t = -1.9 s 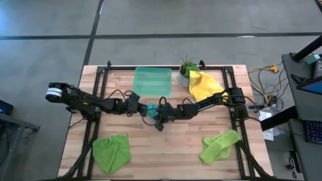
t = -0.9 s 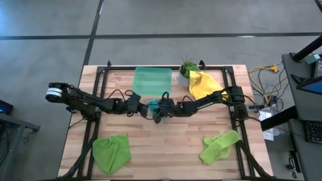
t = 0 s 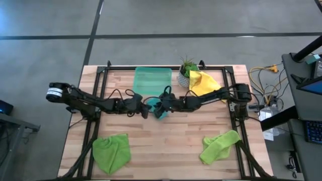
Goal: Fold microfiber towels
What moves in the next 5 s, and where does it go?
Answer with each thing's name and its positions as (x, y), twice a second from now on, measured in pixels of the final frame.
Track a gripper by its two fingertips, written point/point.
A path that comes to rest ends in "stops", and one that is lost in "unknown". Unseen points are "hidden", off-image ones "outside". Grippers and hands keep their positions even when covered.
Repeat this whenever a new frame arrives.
teal microfiber towel: (157, 108) (157, 108) (157, 107) (158, 107) (158, 108) (158, 108) (160, 108) (162, 109) (165, 113) (167, 116) (169, 117)
robot's left gripper: (152, 107)/(152, 107) (153, 112)/(153, 112) (150, 102)/(150, 102) (151, 99)/(151, 99) (153, 101)/(153, 101) (148, 106)/(148, 106) (155, 102)/(155, 102) (158, 101)/(158, 101) (162, 103)/(162, 103) (166, 106)/(166, 106) (159, 116)/(159, 116)
robot's right gripper: (154, 106)/(156, 104) (160, 114)/(160, 113) (160, 115)/(160, 115) (160, 117)/(160, 117) (162, 109)/(163, 109) (166, 103)/(169, 102) (169, 108)/(171, 107) (169, 113)/(171, 112) (172, 107)/(174, 106) (174, 108)/(176, 107) (173, 111)/(174, 111)

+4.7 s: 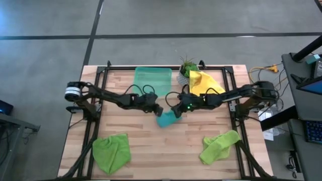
teal microfiber towel: (169, 117) (170, 116) (172, 116) (173, 115) (174, 116) (176, 119) (177, 120) (178, 120) (178, 121) stops
robot's left gripper: (163, 109)/(163, 109) (159, 118)/(159, 118) (163, 117)/(163, 117) (164, 117)/(164, 117) (163, 109)/(163, 109) (165, 119)/(165, 119) (165, 124)/(165, 124) (171, 116)/(171, 116) (175, 121)/(175, 121) (172, 121)/(172, 121) (173, 113)/(173, 113)
robot's right gripper: (171, 109)/(172, 108) (174, 111)/(175, 111) (180, 114)/(181, 114) (181, 112)/(181, 112) (186, 124)/(187, 124) (180, 125)/(184, 126) (180, 120)/(185, 122) (181, 117)/(186, 120) (181, 117)/(186, 119) (184, 116)/(189, 117) (183, 115)/(188, 116)

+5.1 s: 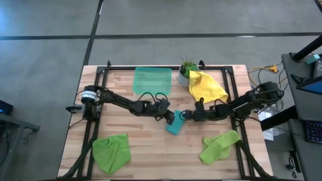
teal microfiber towel: (176, 122) (176, 123) (176, 124) (177, 124) (175, 124) (170, 122) (162, 100) (147, 84) (138, 76) (142, 79) (143, 83)
robot's left gripper: (174, 113)/(174, 113) (174, 119)/(174, 119) (174, 120)/(174, 120) (173, 120)/(173, 120) (177, 114)/(177, 115) (169, 99)/(172, 102) (141, 92)/(144, 93) (135, 91)/(138, 92) (128, 85)/(130, 87) stops
robot's right gripper: (183, 115)/(188, 116) (182, 115)/(187, 116) (182, 118)/(186, 119) (183, 119)/(184, 119) (183, 118)/(183, 118) (173, 115)/(174, 114) (165, 93)/(165, 93) (150, 77)/(150, 77) (139, 69)/(139, 69) (143, 73)/(143, 73) (144, 78)/(144, 78)

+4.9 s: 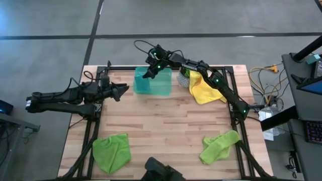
teal microfiber towel: (142, 83) (143, 83) (140, 82) (135, 87) (135, 90) (138, 87) (139, 85) (139, 84) (141, 81) stops
robot's right gripper: (143, 77)/(144, 77) (144, 77)/(144, 77) (143, 77)/(143, 77) (136, 74)/(136, 74) (137, 83)/(138, 83) (141, 79)/(141, 79) (142, 78)/(142, 78) (142, 77)/(142, 77) (145, 75)/(145, 75) stops

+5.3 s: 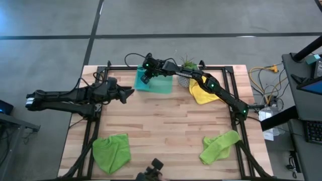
teal microfiber towel: (143, 80) (144, 79) (145, 79) (145, 80) (145, 80) (145, 84) (145, 84) (148, 85) stops
robot's left gripper: (132, 88)/(135, 90) (132, 88)/(135, 90) (131, 88)/(134, 91) (134, 83)/(137, 84) (135, 84)/(135, 84) (134, 86)/(134, 86) (132, 85)/(132, 85) (139, 95)/(139, 95) (137, 98)/(137, 98) (132, 122)/(132, 123) (121, 135)/(120, 137)
robot's right gripper: (146, 73)/(147, 72) (145, 73)/(149, 70) (143, 71)/(146, 69) (155, 70)/(155, 70) (184, 78)/(184, 78) (205, 81)/(205, 81) (203, 86)/(203, 86) (203, 88)/(203, 88) (203, 89)/(203, 89) (201, 90)/(201, 90) (192, 95)/(192, 95)

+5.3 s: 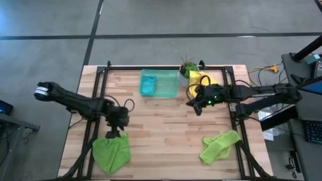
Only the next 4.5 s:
green microfiber towel: (112, 153) (112, 153) (112, 153) (121, 144) (144, 121) (169, 98) (173, 96) (169, 93) (162, 93) (161, 86)
robot's left gripper: (123, 131)/(121, 137) (122, 131)/(120, 138) (124, 135)/(122, 142) (126, 135)/(125, 135) (148, 106)/(148, 106) (161, 81)/(161, 81) (166, 76)/(166, 76) (164, 75)/(164, 75) (160, 71)/(160, 71) (158, 64)/(158, 64)
robot's right gripper: (186, 104)/(186, 104) (180, 112)/(180, 112) (182, 114)/(182, 114) (182, 116)/(182, 116) (176, 102)/(176, 102) (173, 88)/(176, 81) (162, 84)/(166, 76) (165, 79)/(169, 74) (165, 87)/(167, 83) (164, 96)/(166, 92)

